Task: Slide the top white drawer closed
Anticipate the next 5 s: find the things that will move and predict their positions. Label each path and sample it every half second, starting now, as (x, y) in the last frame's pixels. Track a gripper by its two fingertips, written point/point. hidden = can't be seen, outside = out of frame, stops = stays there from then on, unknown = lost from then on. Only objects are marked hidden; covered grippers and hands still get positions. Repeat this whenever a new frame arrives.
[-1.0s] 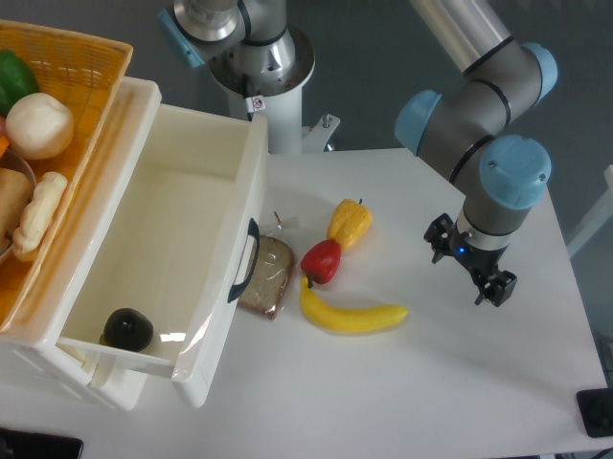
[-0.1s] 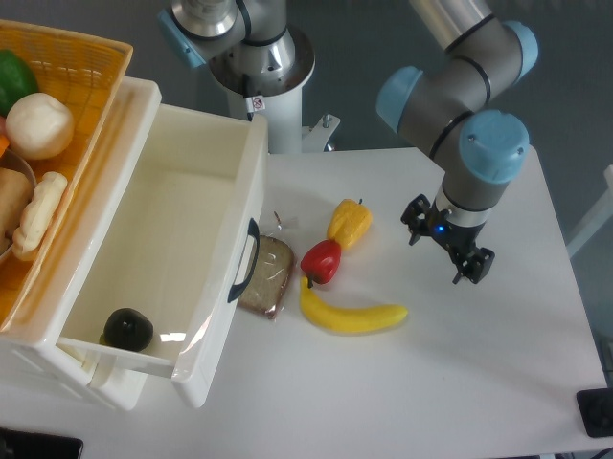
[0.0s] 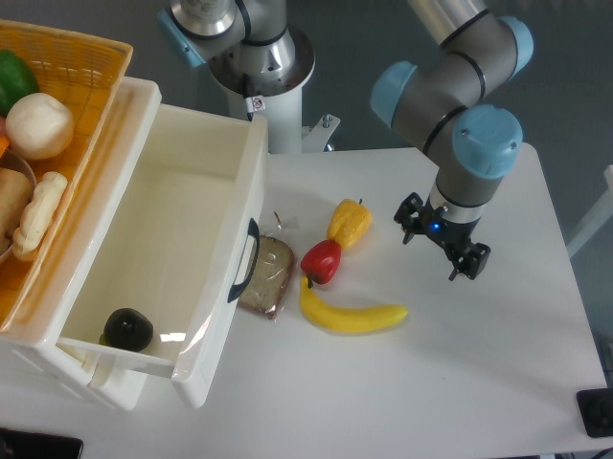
top white drawer with black handle: (168, 249) (168, 249) (168, 249) (168, 249) (168, 249) (165, 248) (152, 246) (134, 243) (116, 240) (97, 236) (84, 233)
dark round fruit: (127, 330) (127, 330) (127, 330) (127, 330) (127, 330) (125, 329) (112, 327) (94, 324) (77, 321) (58, 318) (51, 317)
gripper: (451, 272)/(410, 238) (406, 288)/(361, 265) (313, 298)/(313, 298) (278, 284)/(278, 284) (271, 260)/(271, 260) (260, 261)/(260, 261) (250, 254)/(250, 254) (228, 254)/(228, 254) (210, 251)/(210, 251) (189, 248)/(189, 248) (176, 246)/(176, 246)

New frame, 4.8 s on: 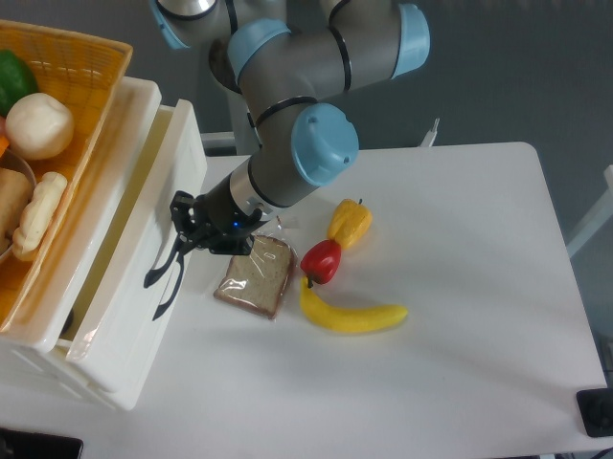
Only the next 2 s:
top white drawer with black handle: (88, 234) (80, 232) stops
gripper: (181, 247)/(181, 247) (173, 246)/(173, 246) (169, 246)/(169, 246) (166, 246)/(166, 246) (224, 270)/(174, 243)

